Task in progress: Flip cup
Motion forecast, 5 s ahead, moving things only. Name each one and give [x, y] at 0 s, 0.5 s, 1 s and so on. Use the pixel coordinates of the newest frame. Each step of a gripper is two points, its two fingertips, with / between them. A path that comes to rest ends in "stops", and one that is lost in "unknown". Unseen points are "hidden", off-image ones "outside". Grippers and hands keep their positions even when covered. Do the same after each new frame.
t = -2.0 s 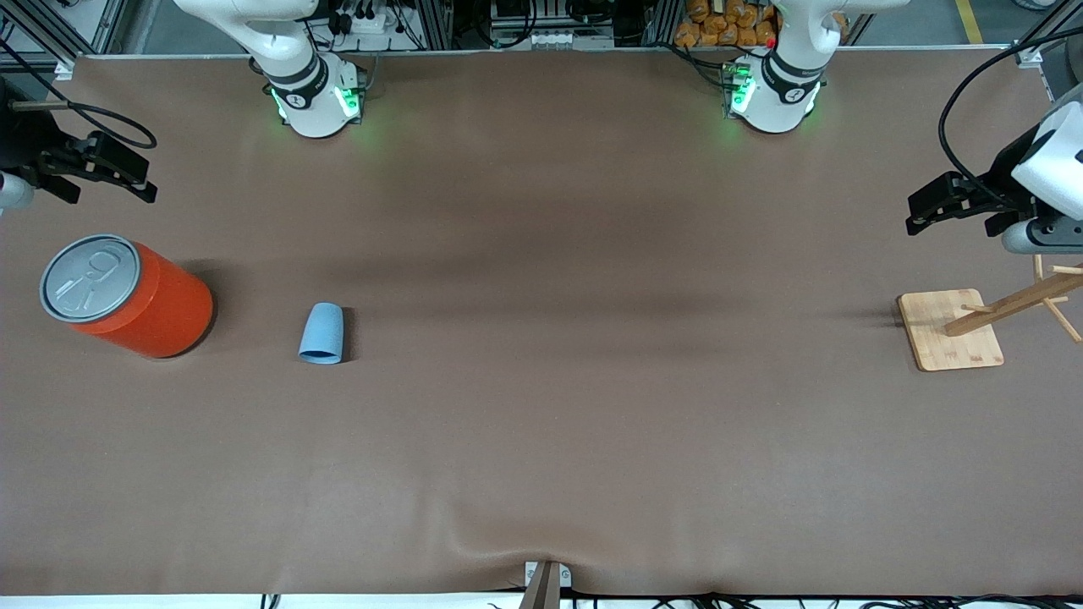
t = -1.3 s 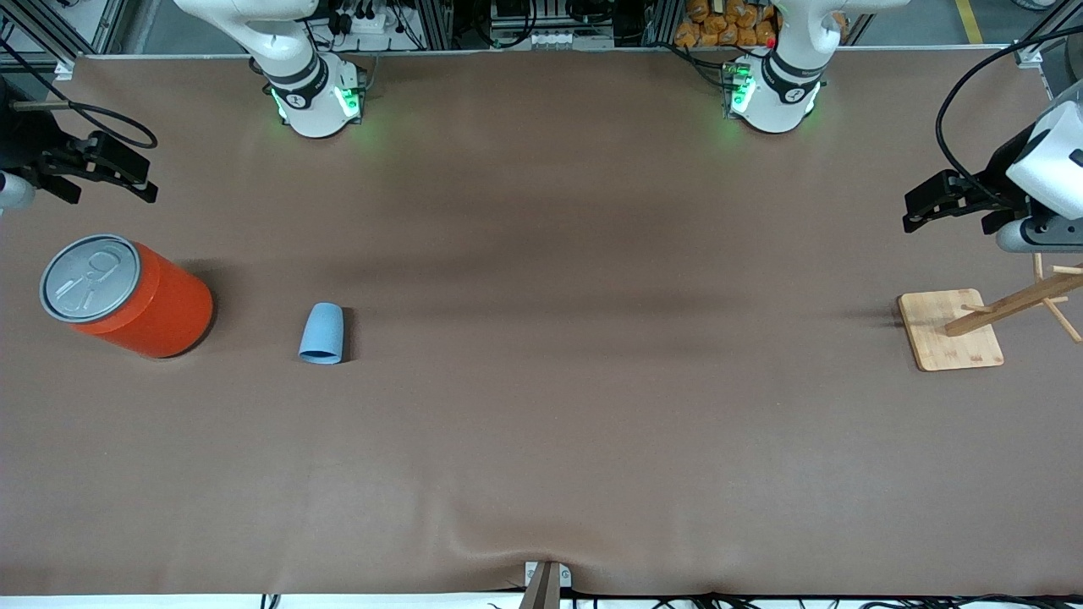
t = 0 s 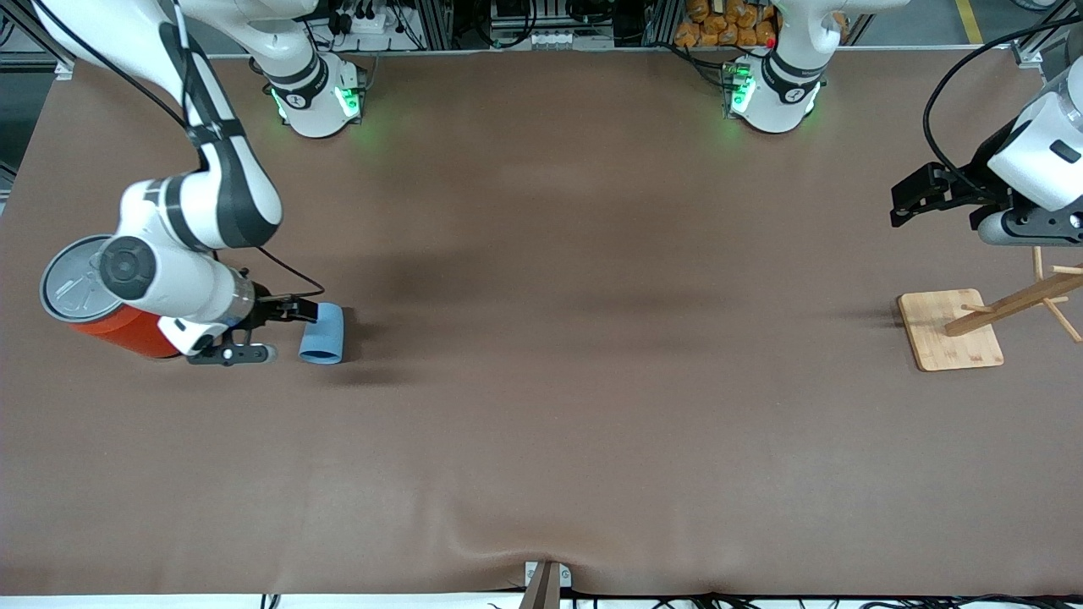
blue cup: [323, 333] [323, 333] [327, 334] [379, 334] [507, 326] [566, 311] [588, 292] [590, 296] [592, 302] stops
robot's left gripper: [896, 221]/[968, 223] [896, 221]/[968, 222] [899, 221]/[972, 222] [900, 221]/[972, 222] [900, 222]/[972, 223] [900, 222]/[972, 223] [907, 227]/[978, 226] [906, 229]/[977, 228] [889, 255]/[954, 253] [811, 280]/[868, 282] [721, 301]/[763, 300]
robot's right gripper: [262, 320]/[310, 317] [286, 328]/[330, 325] [311, 337]/[349, 334] [336, 342]/[373, 333] [479, 341]/[511, 314] [570, 329]/[577, 295] [590, 309]/[592, 278] [587, 317]/[592, 280] [590, 318]/[595, 281] [589, 283]/[595, 243] [503, 297]/[529, 252]

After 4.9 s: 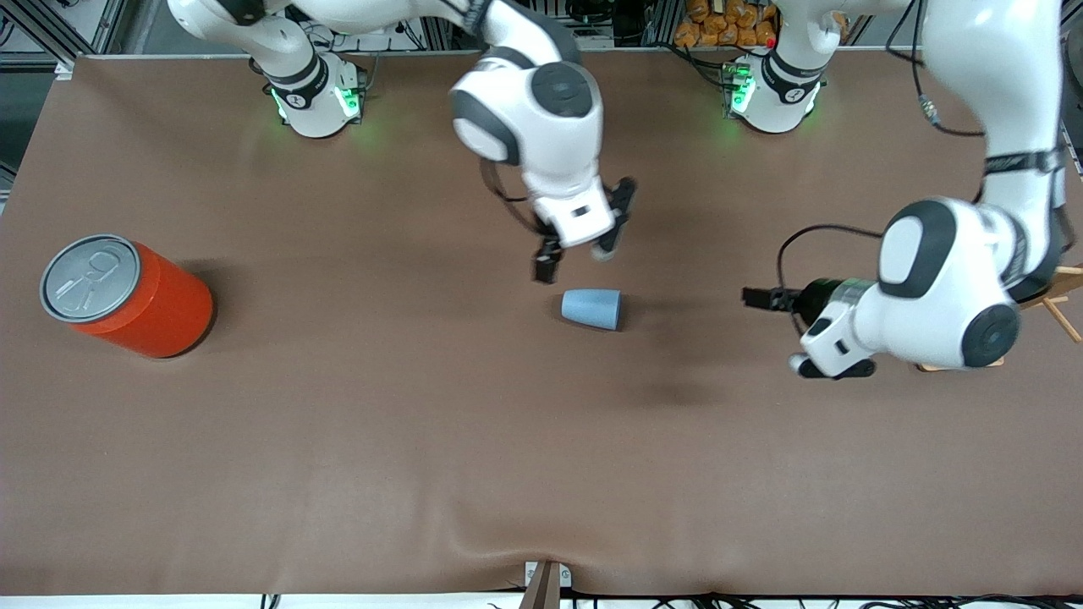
blue cup: [592, 308] [592, 308] [591, 307] [591, 305] [599, 293] [623, 296] [689, 327] hidden hidden hidden hidden
robot's left gripper: [742, 295]/[787, 295] [646, 309]/[682, 305] [599, 327]/[632, 313] [581, 318]/[615, 304] [590, 310]/[612, 304] [605, 306]/[610, 305] [671, 343]/[675, 342] [756, 394]/[760, 392] [774, 421]/[778, 418] [774, 420]/[781, 415] [768, 431]/[801, 405]
robot's right gripper: [546, 281]/[564, 236] [341, 350]/[392, 310] [176, 314]/[246, 307] [126, 251]/[193, 260] [128, 221]/[190, 230] [89, 186]/[152, 193] [89, 179]/[153, 185] [87, 180]/[152, 187] [73, 187]/[147, 183] stops

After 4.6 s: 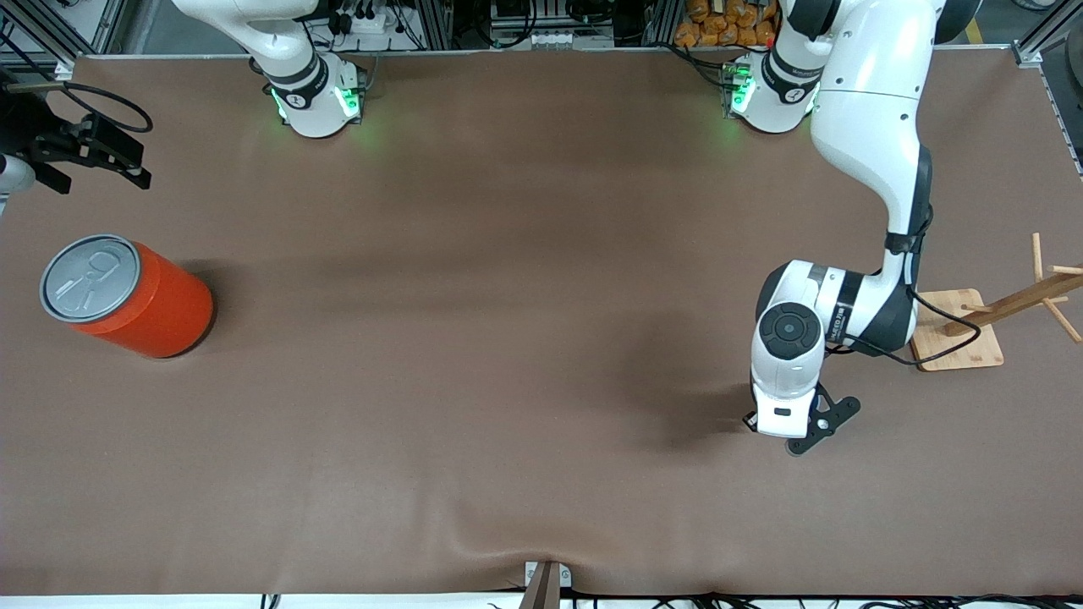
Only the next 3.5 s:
robot's left gripper: [771, 423]/[785, 413] [772, 429]/[812, 399] [801, 396]/[852, 372] [834, 354]/[893, 341] [863, 273]/[928, 270] [883, 240]/[954, 242] [903, 224]/[973, 231] [914, 220]/[986, 226]

